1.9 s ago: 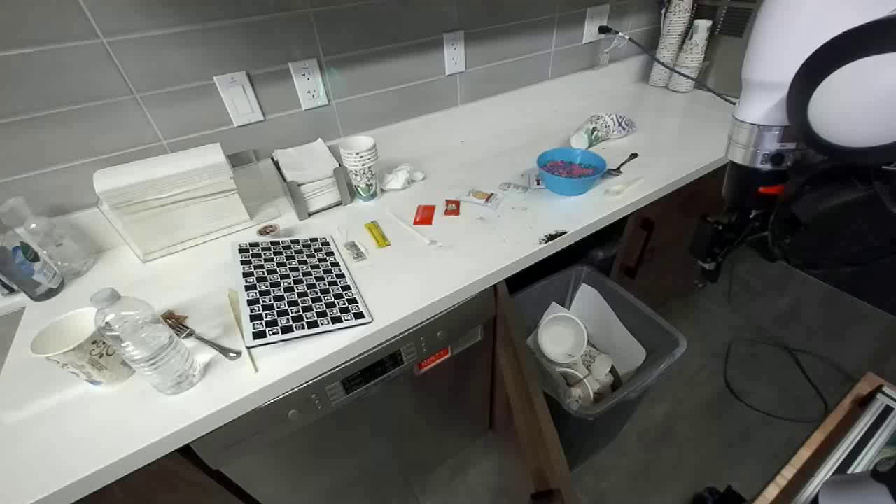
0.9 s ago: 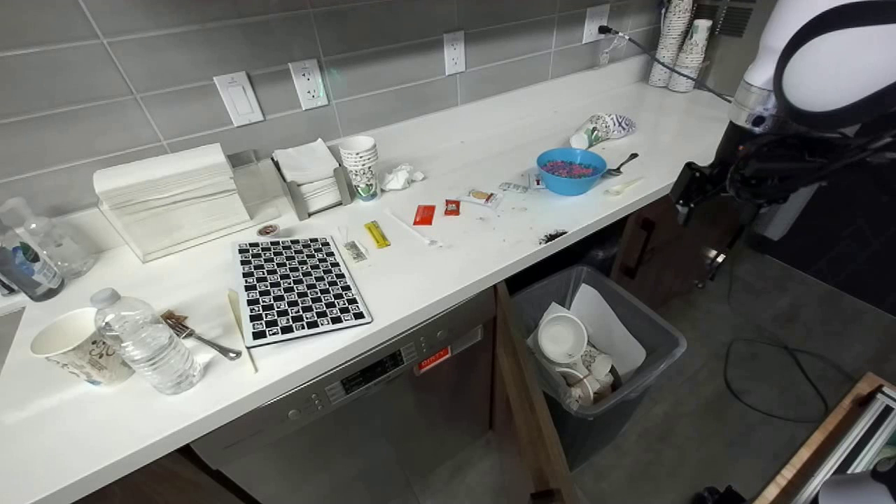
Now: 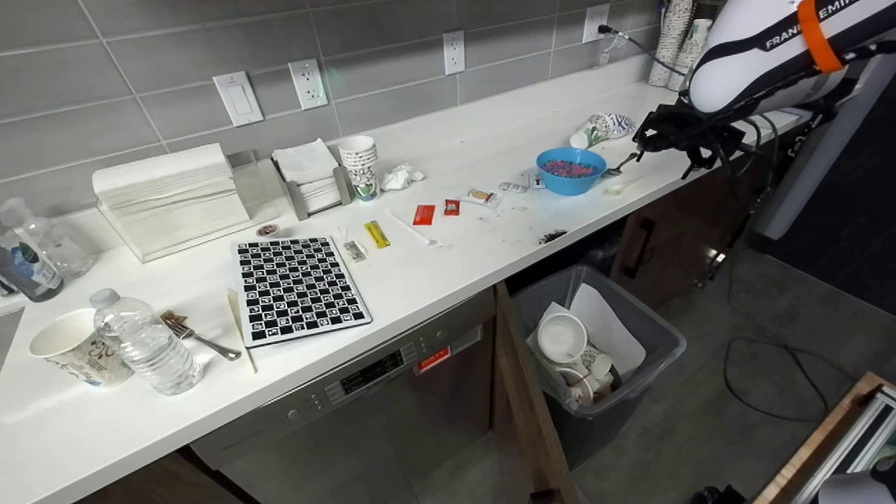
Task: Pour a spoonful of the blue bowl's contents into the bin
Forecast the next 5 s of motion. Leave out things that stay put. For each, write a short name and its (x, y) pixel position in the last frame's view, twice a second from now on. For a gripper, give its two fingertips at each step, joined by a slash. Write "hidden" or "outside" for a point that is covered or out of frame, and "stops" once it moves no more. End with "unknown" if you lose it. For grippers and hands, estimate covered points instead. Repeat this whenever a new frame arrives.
white plastic spoon: (624, 186) (624, 186) (624, 186) (624, 186) (624, 186) (624, 186) (624, 186) (624, 186) (626, 186) (617, 169) (607, 150)
gripper: (681, 176)/(640, 161) (685, 174)/(643, 159) (683, 176)/(642, 167) (665, 183)/(629, 174) (657, 181)/(624, 169) (653, 186)/(624, 175) (644, 187)/(623, 179) (635, 185)/(621, 179) (632, 184)/(627, 183) (638, 175)/(634, 174) (635, 141)/(631, 139)

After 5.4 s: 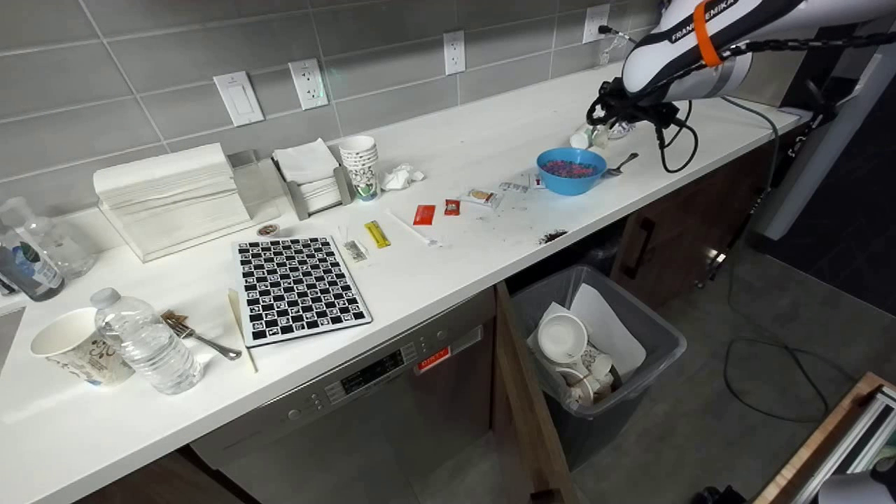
gripper: (609, 126)/(604, 124) (585, 130)/(580, 127) (600, 113)/(596, 111) (594, 123)/(589, 122) (592, 125)/(588, 123) (583, 137)/(579, 136) (584, 142)/(579, 141) (583, 137)/(578, 136) (578, 143)/(574, 142) (576, 148)/(572, 146) (573, 150)/(569, 149)

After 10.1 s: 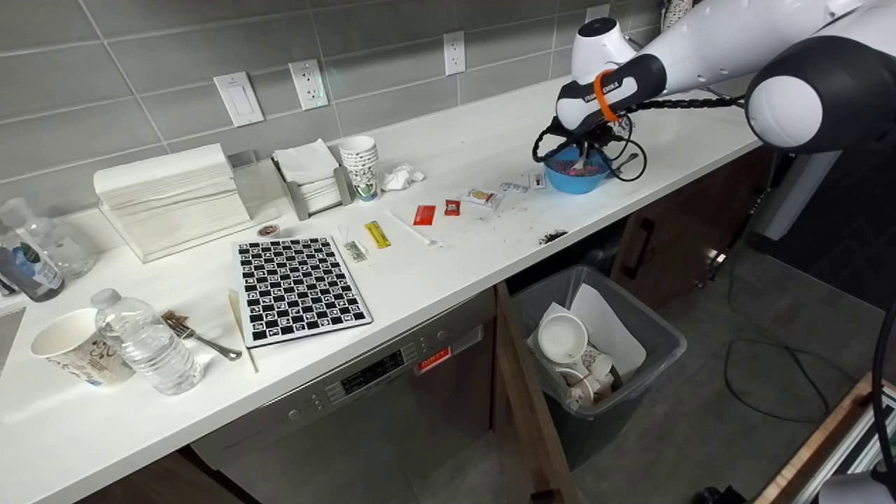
white plastic spoon: (582, 157) (584, 155) (586, 153) (593, 150) (603, 157) (613, 169) (623, 181) (629, 183) (635, 186) (641, 189) (645, 187)
gripper: (587, 156)/(582, 155) (586, 154)/(581, 153) (594, 146)/(589, 145) (600, 144)/(596, 143) (610, 152)/(605, 151) (620, 161)/(614, 160) (625, 170)/(620, 170) (626, 167)/(620, 167) (628, 167)/(622, 167) (641, 170)/(635, 171) (649, 166)/(643, 167)

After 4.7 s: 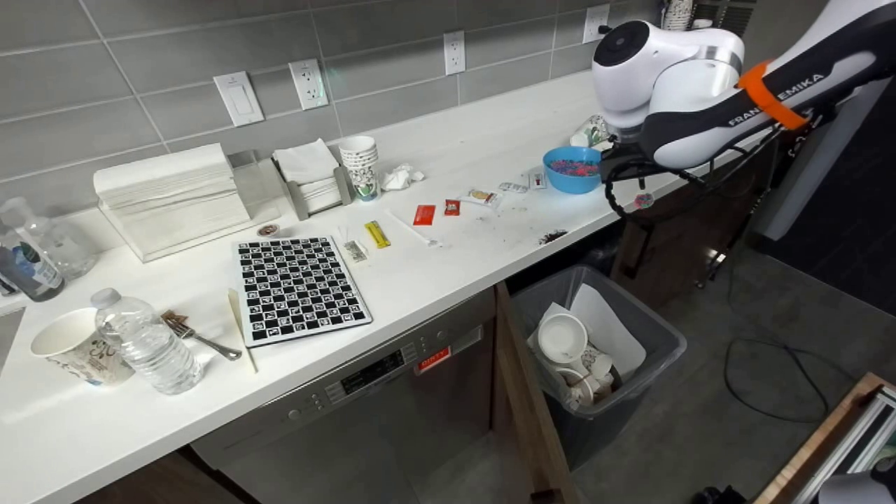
white plastic spoon: (643, 190) (645, 186) (644, 182) (642, 181) (640, 179) hidden hidden (622, 182) (634, 173) (648, 163) (659, 156)
gripper: (643, 171)/(636, 172) (651, 161)/(645, 163) (654, 152)/(647, 154) (655, 145)/(648, 148) (649, 143)/(643, 146) (633, 136)/(627, 140) (620, 149)/(614, 152) (620, 165)/(614, 167) (650, 164)/(644, 164) (665, 153)/(659, 153) (661, 150)/(656, 149)

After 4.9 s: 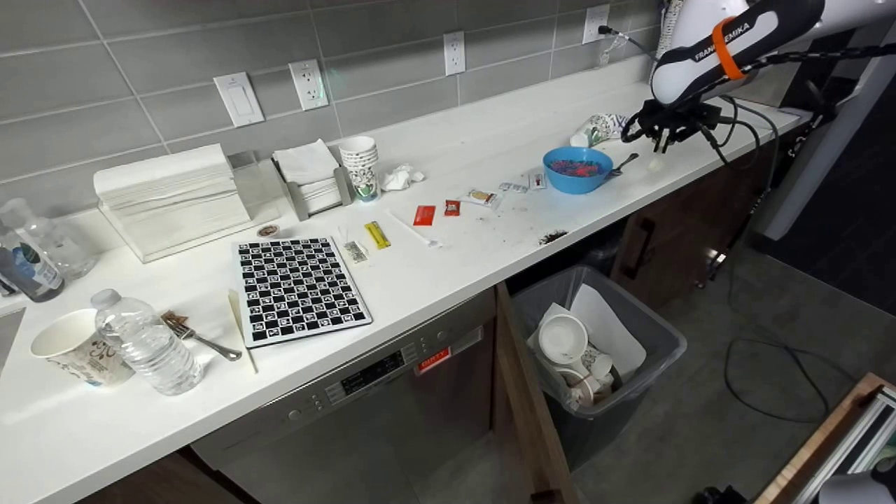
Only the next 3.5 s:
white plastic spoon: (658, 155) (665, 162) (656, 169) (649, 175) stops
gripper: (662, 150)/(656, 150) (673, 160)/(667, 159) (661, 164)/(657, 162) (652, 173)/(648, 171) (654, 173)/(638, 166) (669, 153)/(638, 142) (683, 128)/(643, 126) (684, 125)/(643, 132)

